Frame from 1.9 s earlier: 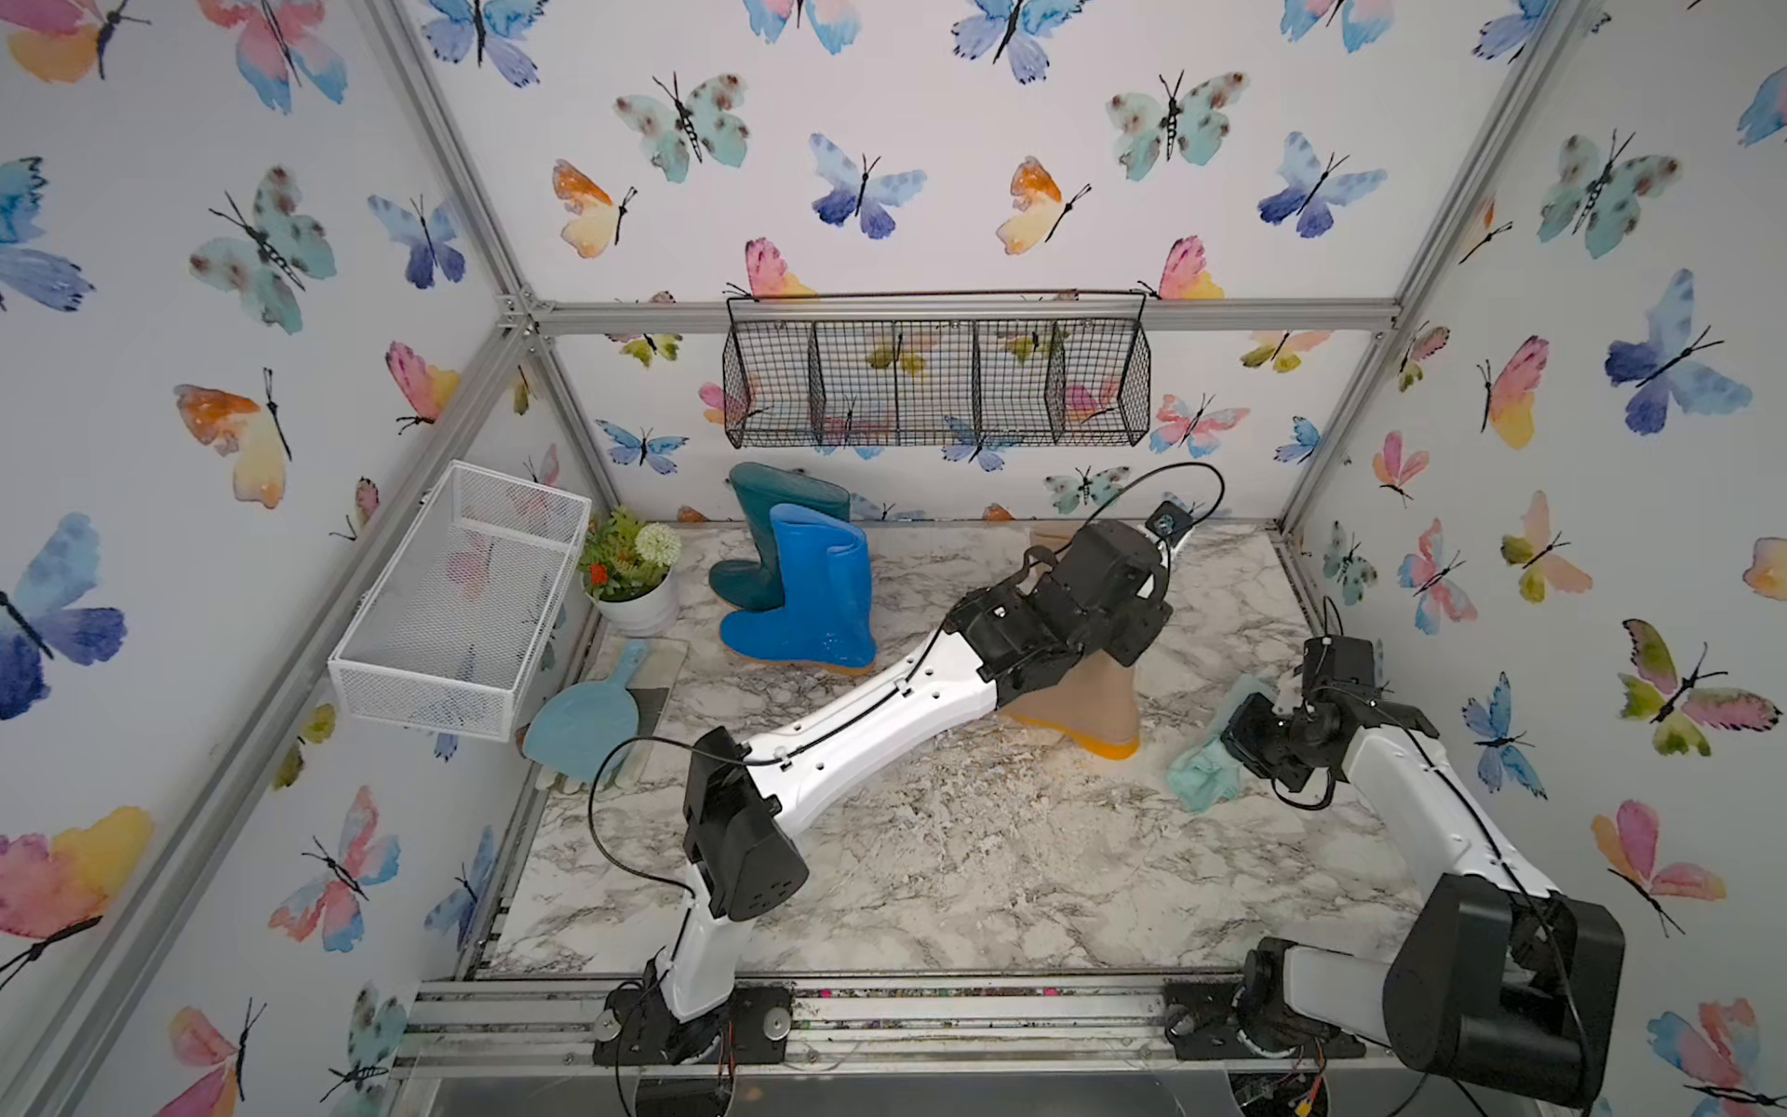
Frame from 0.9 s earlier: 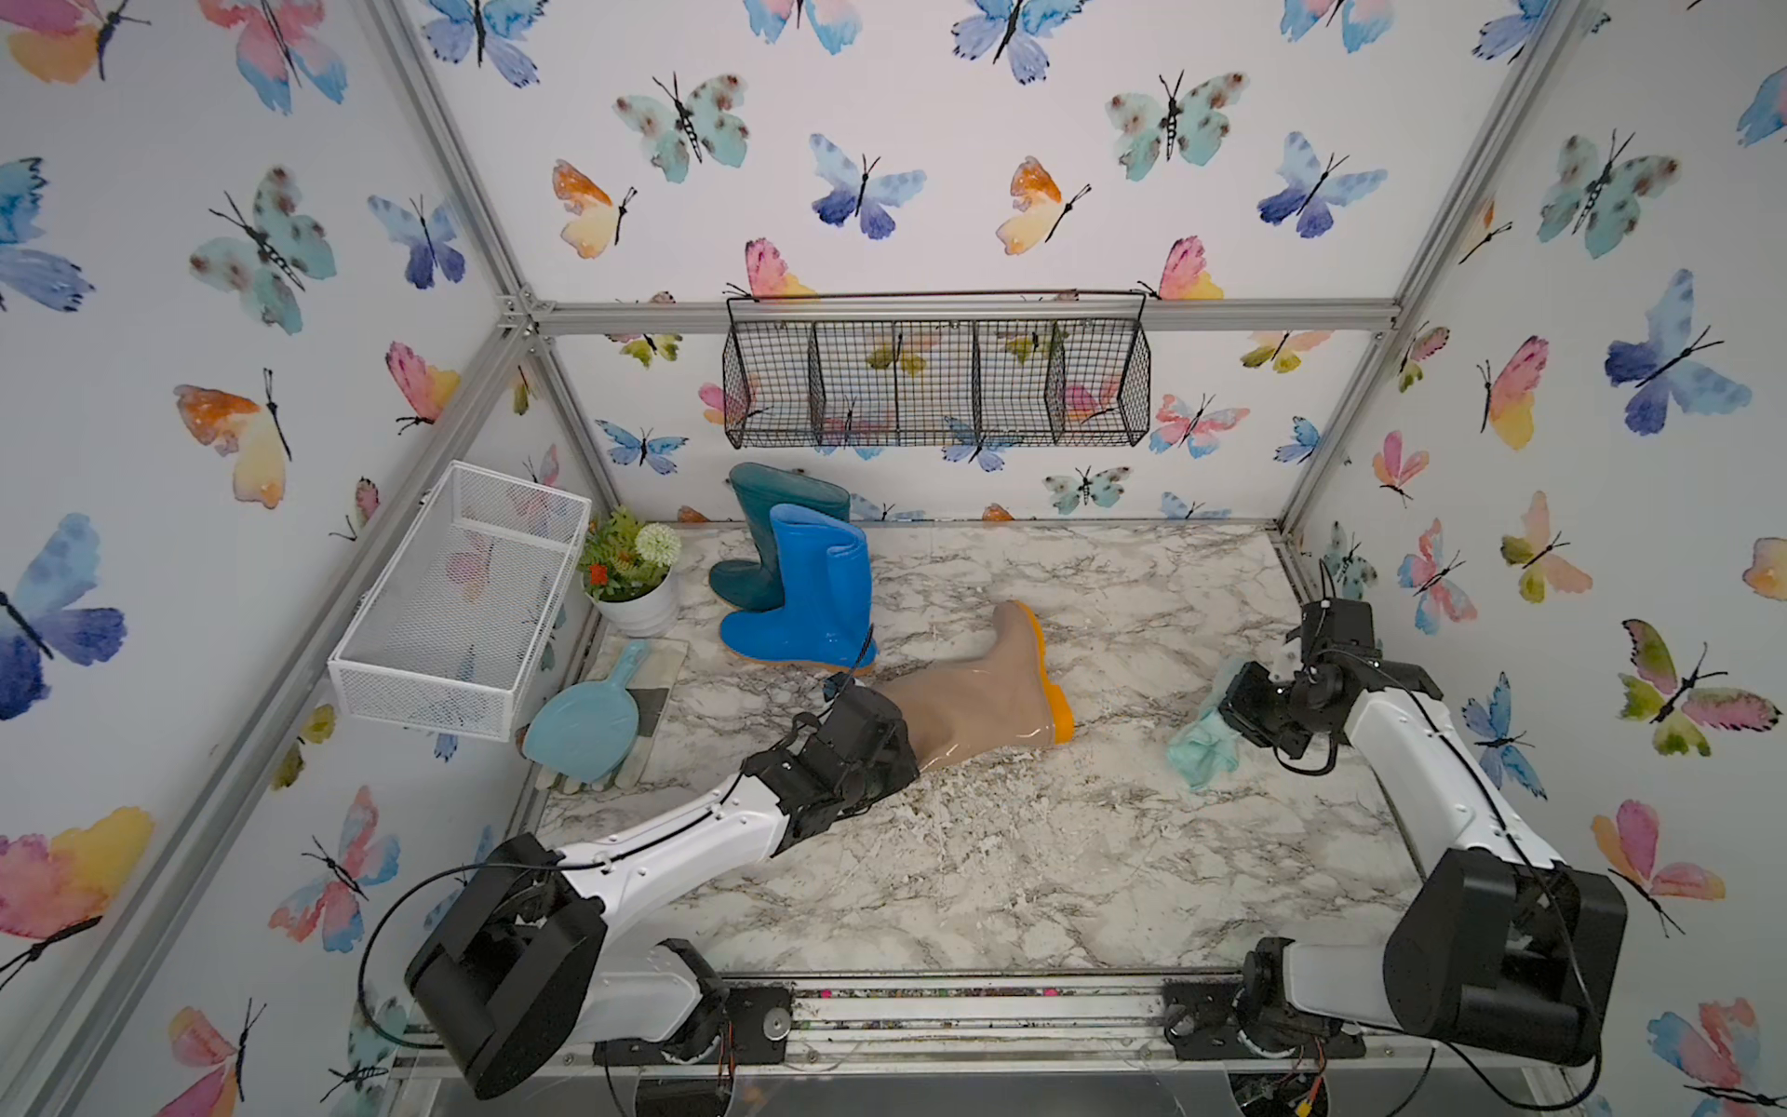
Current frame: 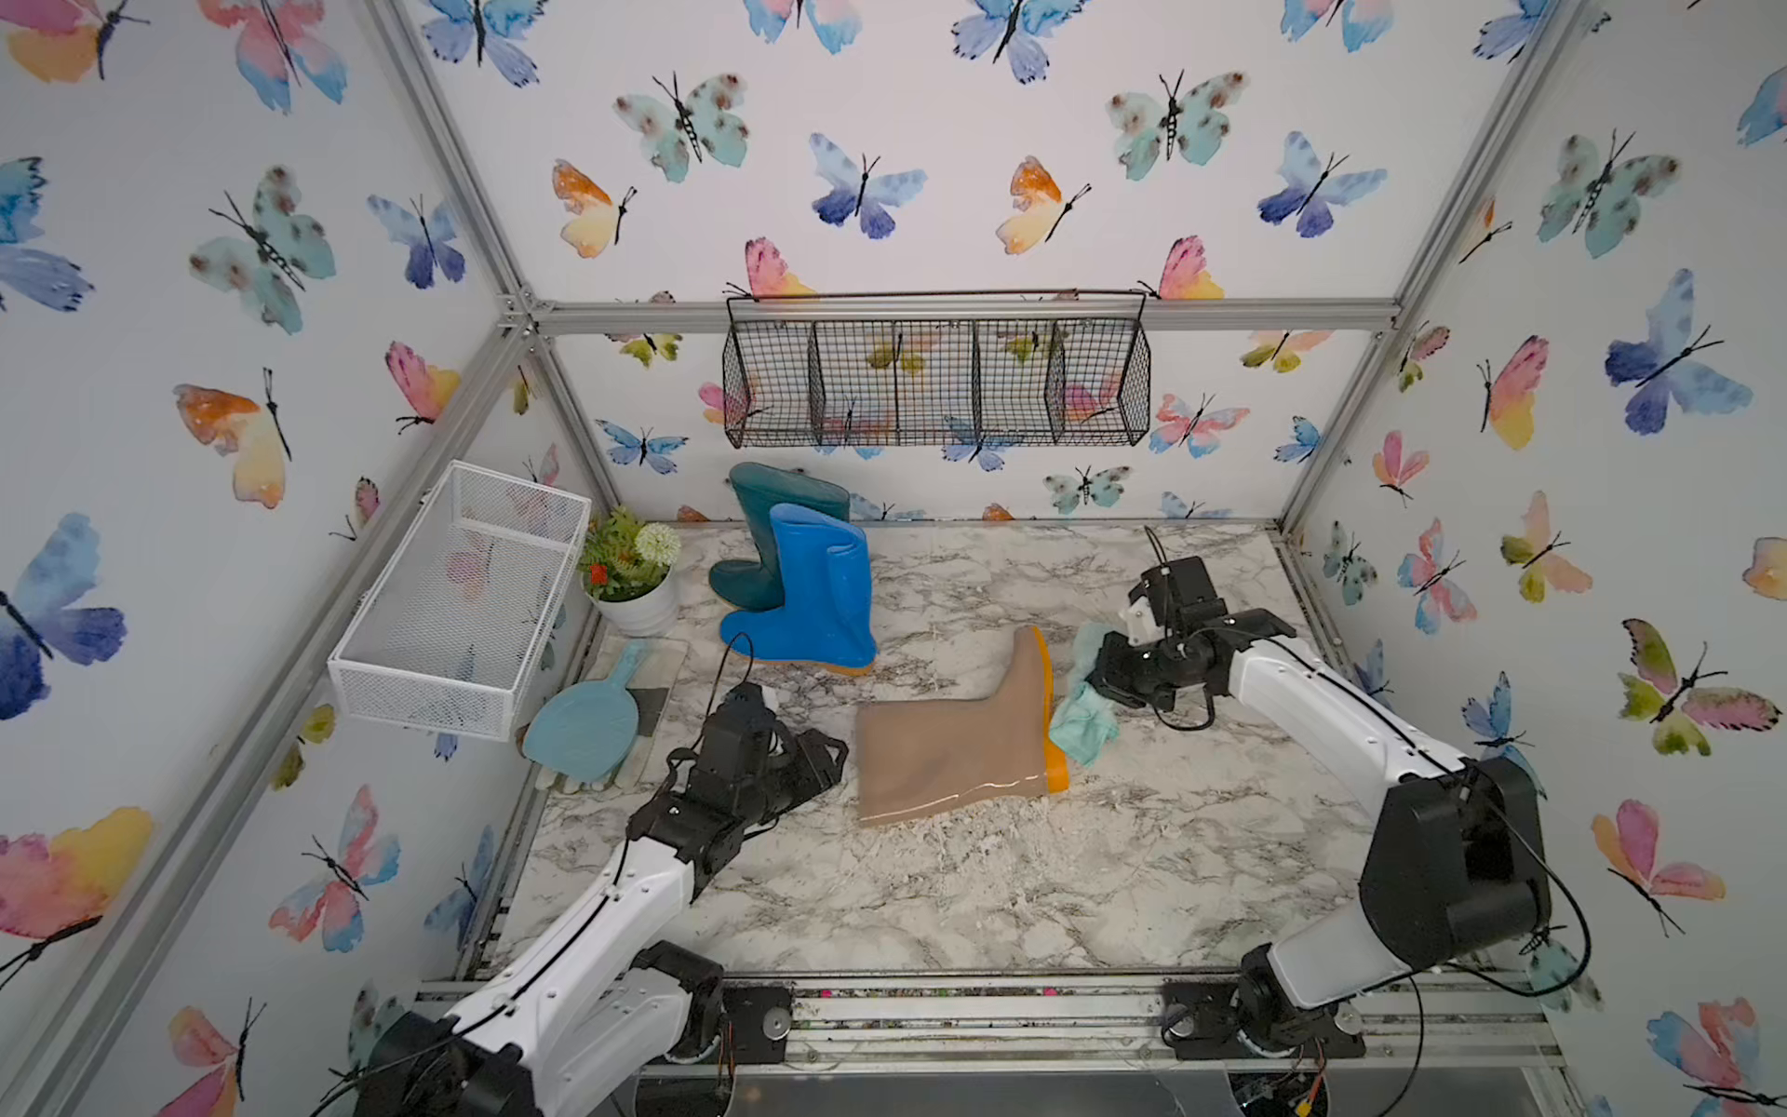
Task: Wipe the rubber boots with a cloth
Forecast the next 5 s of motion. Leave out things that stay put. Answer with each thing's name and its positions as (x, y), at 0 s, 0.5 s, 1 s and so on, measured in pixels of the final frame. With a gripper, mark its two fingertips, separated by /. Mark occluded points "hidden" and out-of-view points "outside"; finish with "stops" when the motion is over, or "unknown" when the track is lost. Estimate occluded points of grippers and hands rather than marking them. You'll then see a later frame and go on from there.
beige rubber boot with orange sole: (969, 746) (970, 747) (972, 757) (963, 782) (973, 784) (1011, 781) stops
mint green cloth: (1083, 704) (1054, 729) (1038, 738) (949, 737) (962, 757) (942, 745) (988, 731) (942, 746) (930, 757) (977, 751) (938, 784)
robot's left gripper: (812, 767)/(846, 748) (856, 780)/(873, 763) (880, 773)/(881, 772) (867, 834)/(868, 832) (895, 813)/(897, 812) (914, 824)/(916, 823) stops
robot's right gripper: (1088, 685)/(1092, 687) (1048, 721)/(1053, 723) (1062, 737)/(1067, 739) (902, 751)/(907, 750) (1008, 756)/(1013, 757) (894, 751)/(900, 750) (1006, 721)/(1011, 721) (926, 758)/(931, 757) (920, 760)/(926, 759) (994, 737)/(1000, 737) (962, 785)/(967, 784)

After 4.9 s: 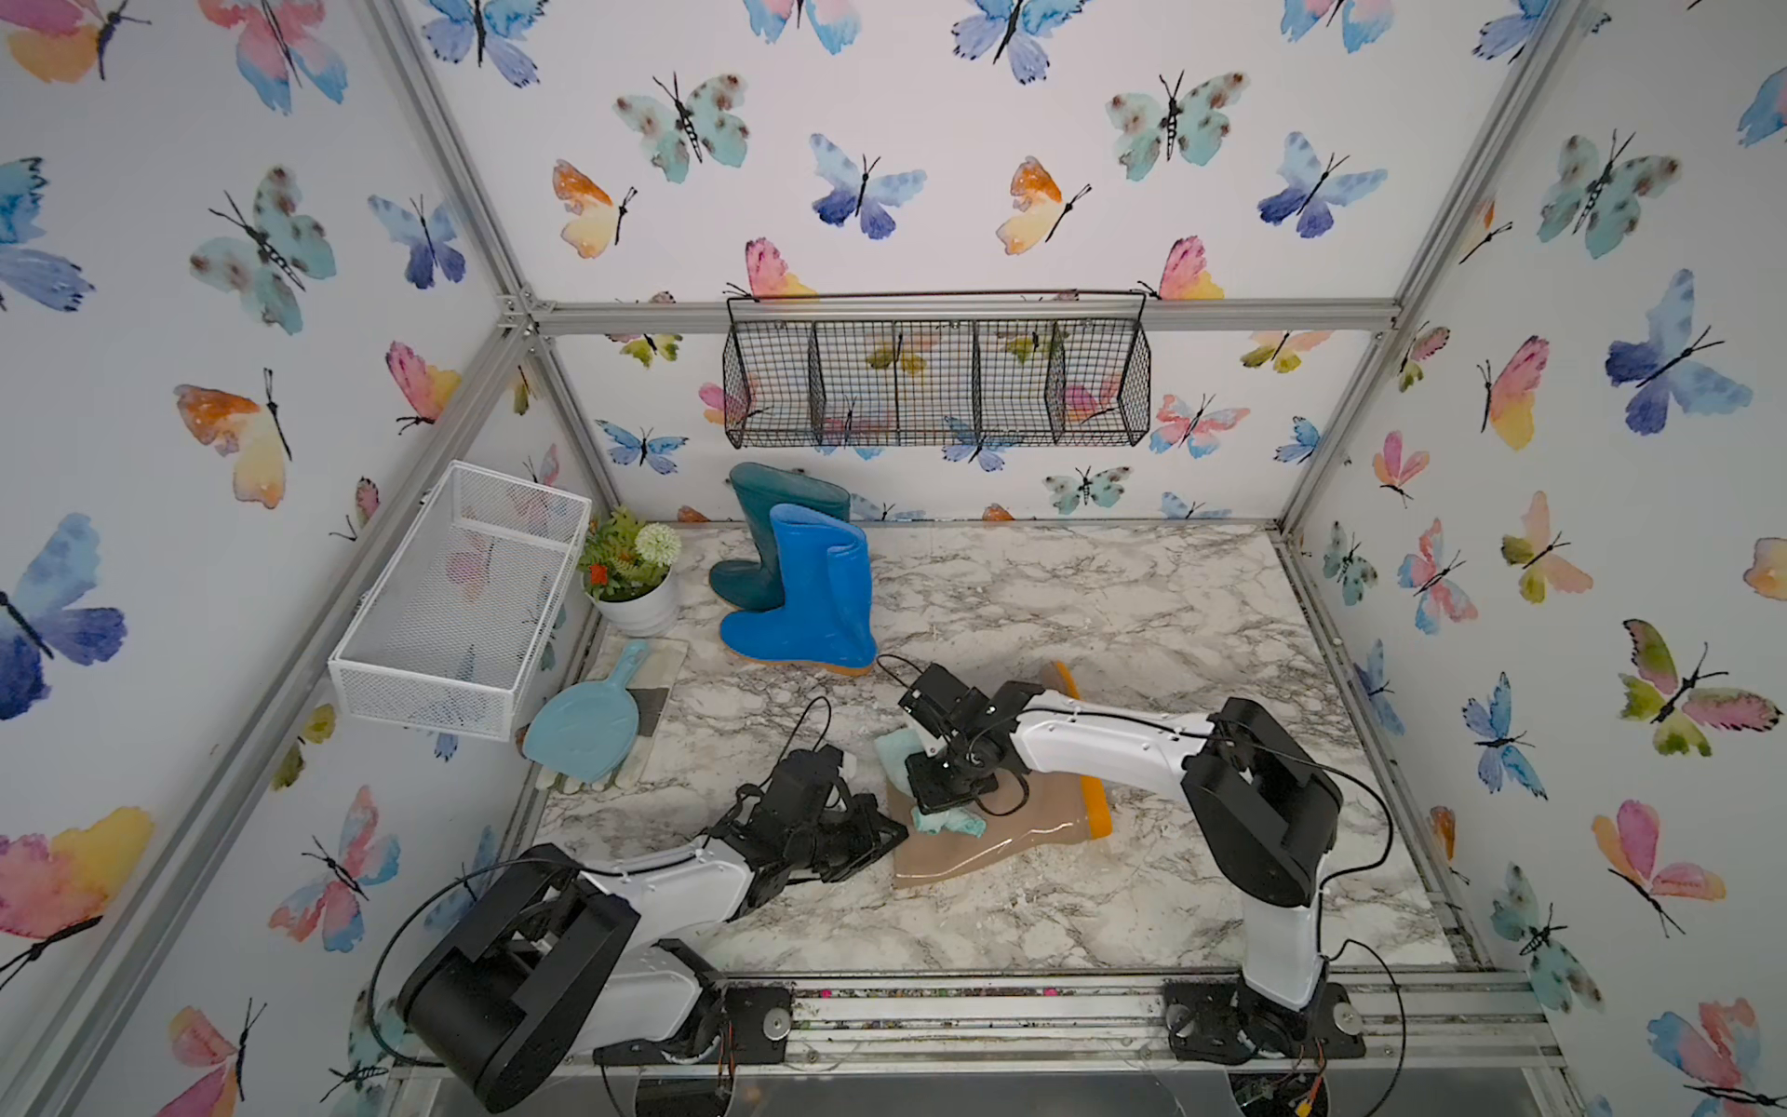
mint green cloth: (930, 785) (972, 782) (981, 790) (991, 799) (933, 813) (1014, 801) (1002, 804) (927, 804) (929, 790) (965, 778) (1006, 798)
robot's right gripper: (924, 797)/(929, 796) (962, 795)/(967, 794) (1016, 792)/(1022, 791) (966, 826)/(972, 825) (916, 830)/(921, 828) (1014, 819)/(1020, 819) (1006, 818)/(1012, 817) (922, 812)/(928, 810) (977, 789)/(983, 788) (1033, 768)/(1039, 768) (974, 820)/(979, 819)

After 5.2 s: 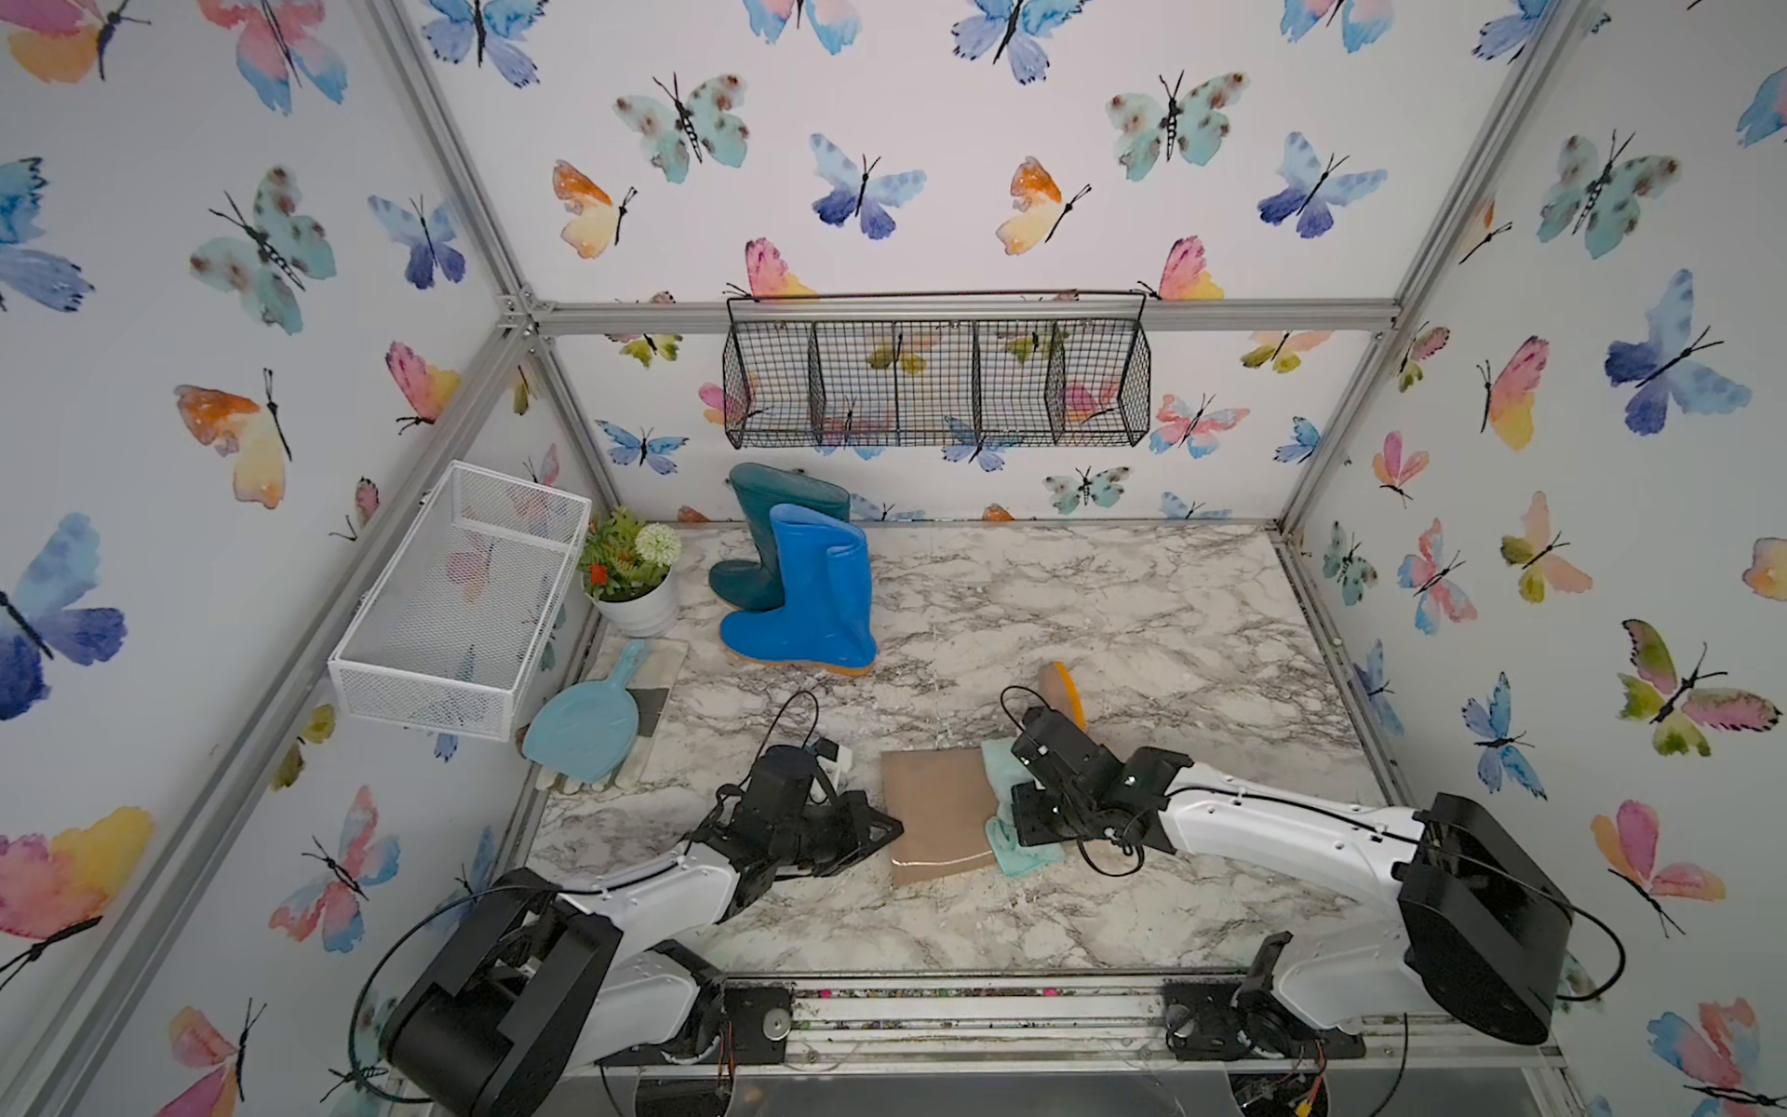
beige rubber boot with orange sole: (997, 793) (993, 793) (987, 792) (978, 792) (977, 795) (982, 793) (983, 791) (981, 786) (978, 780) (974, 758) (933, 754)
mint green cloth: (1019, 810) (971, 834) (1033, 827) (1007, 831) (986, 798) (986, 754) (1010, 661) (1067, 672) (1132, 728) stops
robot's left gripper: (897, 829)/(899, 827) (890, 831)/(891, 830) (883, 821)/(885, 820) (873, 817)/(874, 816) (866, 830)/(868, 829) (873, 824)/(875, 823) (873, 821)/(874, 820) (868, 820)/(869, 819) (872, 800)/(873, 799) (933, 707)/(935, 706) (962, 685)/(965, 685)
robot's right gripper: (1017, 817)/(1023, 816) (961, 854)/(966, 852) (958, 857)/(964, 854) (1041, 839)/(1046, 838) (1030, 744)/(1036, 744) (1024, 700)/(1029, 699) (1010, 665)/(1015, 664) (1077, 619)/(1083, 618) (1116, 661)/(1175, 664) (1108, 697)/(1158, 702) (1042, 705)/(1070, 706)

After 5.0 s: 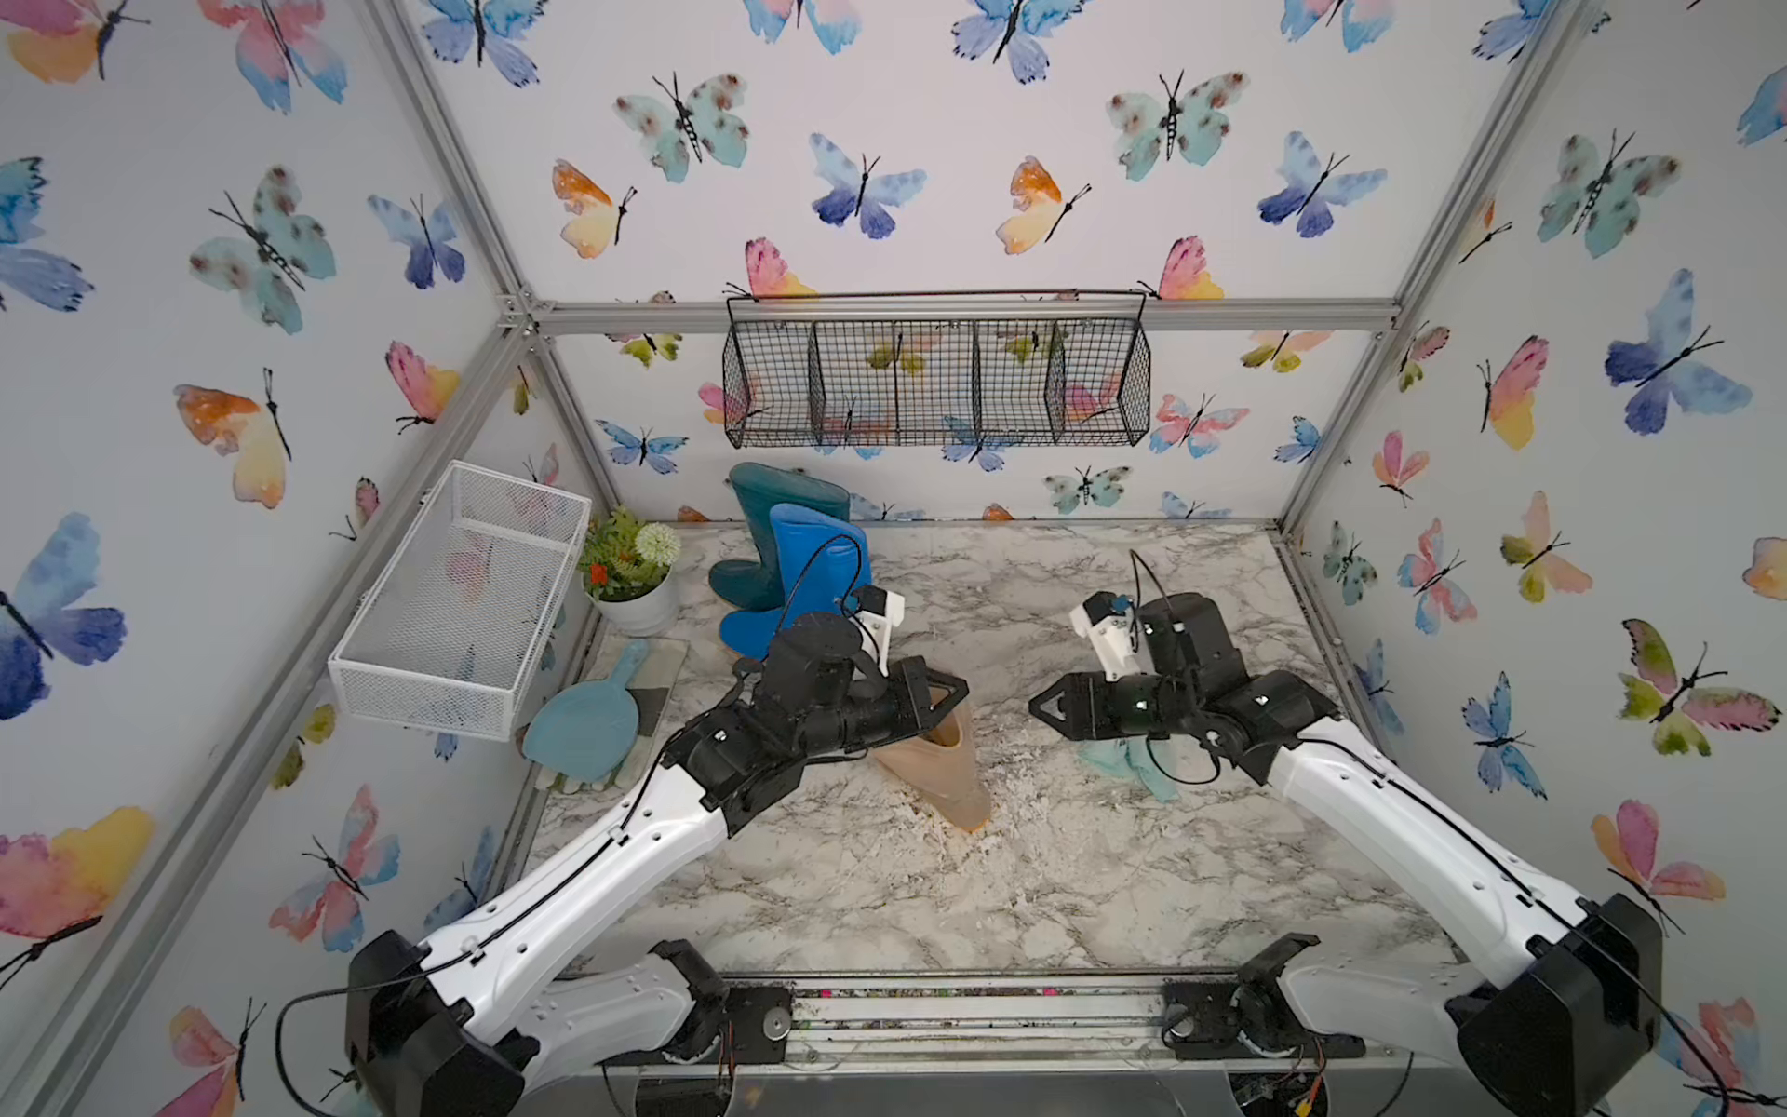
beige rubber boot with orange sole: (930, 754) (944, 762) (837, 734) (807, 698) (829, 665) (832, 662) stops
robot's left gripper: (962, 687)/(964, 686) (906, 690)/(908, 688) (830, 640)/(832, 638) (830, 603)/(833, 601) (843, 577)/(861, 564) (831, 557)/(875, 539) (776, 543)/(848, 541) (690, 739)/(764, 718) (701, 760)/(772, 737) (626, 744)/(701, 717) (661, 692)/(732, 681)
robot's right gripper: (1028, 708)/(1056, 707) (987, 752)/(1023, 727) (922, 754)/(958, 724) (856, 727)/(895, 699) (863, 685)/(905, 665) (880, 673)/(925, 653) (914, 639)/(969, 617) (999, 655)/(1073, 627) (1179, 662)/(1260, 672) (1196, 687)/(1271, 703) (1179, 673)/(1251, 684)

